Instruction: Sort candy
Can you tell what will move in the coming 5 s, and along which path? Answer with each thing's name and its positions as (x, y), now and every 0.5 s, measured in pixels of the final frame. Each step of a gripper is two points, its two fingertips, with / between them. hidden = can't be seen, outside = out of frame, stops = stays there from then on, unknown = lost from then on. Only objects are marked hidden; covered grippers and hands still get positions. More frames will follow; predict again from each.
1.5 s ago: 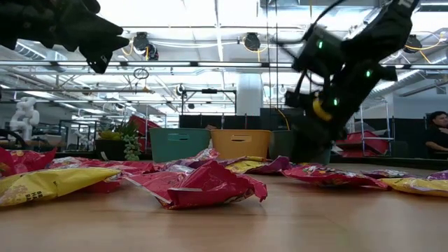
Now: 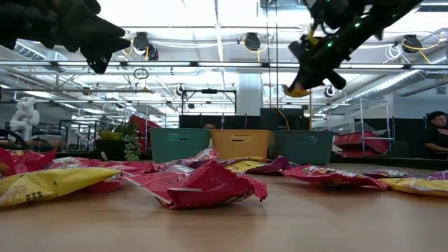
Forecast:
yellow candy packet: (296, 91) hidden hidden hidden (301, 143) stops
red candy packet: (196, 160) (196, 160) (196, 160) (196, 160) (196, 160) (198, 157) (202, 149) (207, 142) (220, 108) (236, 70) (234, 92)
robot's right gripper: (289, 94)/(289, 94) (286, 100)/(291, 102) (287, 92)/(299, 97) (305, 88)/(317, 94) (273, 56)/(278, 71) (211, 94)/(217, 104) (190, 160)/(201, 160) (201, 166)/(202, 166) (217, 70)/(217, 70) (232, 67)/(232, 67) (231, 97)/(234, 98)

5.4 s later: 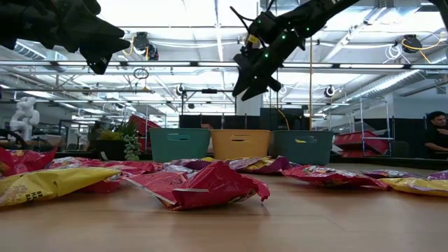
robot's right gripper: (233, 96)/(241, 100) (238, 92)/(249, 98) (272, 75)/(282, 83) (332, 68)/(347, 75) (353, 108)/(376, 117) (384, 162)/(415, 168) (404, 183)/(414, 184) (330, 108)/(330, 108) (362, 109)/(366, 110) (384, 142)/(409, 148) (392, 195)/(405, 186)

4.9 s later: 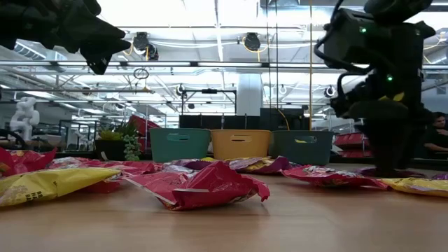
purple candy packet: (389, 174) (362, 148) (275, 81) (193, 61) (172, 92) hidden hidden hidden hidden hidden hidden
robot's right gripper: (390, 189)/(405, 181) (387, 165)/(389, 165) (261, 64)/(263, 66) (183, 75)/(185, 75) (170, 96)/(179, 99) (170, 97)/(183, 101) (171, 96)/(185, 101) (226, 69)/(242, 76) outside/(299, 7) outside outside

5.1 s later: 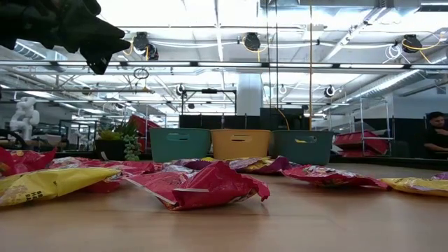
purple candy packet: hidden hidden hidden (310, 11) (187, 44) (184, 75) hidden hidden hidden hidden hidden
robot's left gripper: (130, 45)/(124, 35) (130, 45)/(124, 35) (130, 45)/(124, 35) (130, 45)/(124, 35) (130, 45)/(124, 35) (129, 47)/(123, 37) (131, 49)/(126, 40) (131, 50)/(126, 40) (131, 50)/(126, 40) (132, 51)/(128, 42) (133, 53)/(129, 44)
robot's right gripper: outside outside outside outside (185, 45)/(186, 46) (184, 81)/(186, 82) (179, 93)/(190, 97) (173, 91)/(188, 97) (175, 89)/(190, 94) (199, 65)/(212, 72) (232, 52)/(247, 59)

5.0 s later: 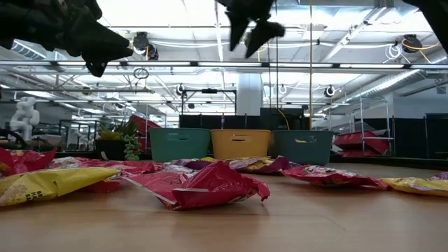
red candy packet: (71, 164) (71, 164) (71, 164) (71, 164) (69, 163) (68, 163) (63, 158) (110, 131) (171, 100) (207, 82) hidden
robot's left gripper: (133, 53)/(129, 44) (130, 59)/(127, 51) (127, 38)/(127, 30) (105, 77)/(112, 72) (81, 119)/(92, 118) (70, 158)/(80, 162) (66, 165)/(66, 166) (86, 127)/(86, 127) (173, 79)/(173, 79) (227, 91)/(228, 91) (227, 111)/(230, 110)
robot's right gripper: (232, 52)/(247, 59) (261, 25)/(277, 30) (318, 50)/(338, 59) (356, 70)/(368, 92) (370, 66)/(373, 89) (394, 56)/(392, 83) (395, 49)/(391, 79) (383, 51)/(382, 79) (358, 52)/(364, 77) (355, 61)/(368, 86) (339, 69)/(357, 91)

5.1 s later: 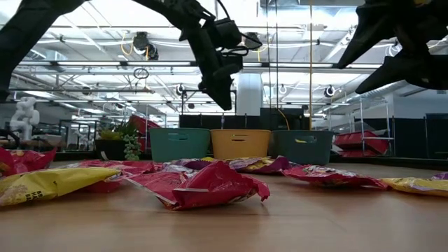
red candy packet: (130, 168) (130, 168) (130, 168) (130, 168) (130, 168) (130, 167) (126, 158) (143, 122) (205, 75) (236, 106) hidden
robot's left gripper: (226, 109)/(230, 109) (227, 107)/(231, 106) (228, 107)/(233, 105) (212, 87)/(219, 85) (154, 87)/(163, 81) (135, 140)/(147, 136) (111, 189)/(118, 190) (136, 116)/(138, 115) (209, 74)/(210, 74) (238, 108)/(241, 106) (232, 112)/(236, 109)
robot's right gripper: (339, 69)/(356, 91) (341, 71)/(357, 92) (341, 71)/(357, 92) (345, 71)/(358, 92) (354, 73)/(363, 94) (357, 67)/(363, 90) (356, 65)/(363, 88) (355, 64)/(360, 87) (341, 67)/(352, 90) (322, 68)/(338, 89) (315, 72)/(331, 92)

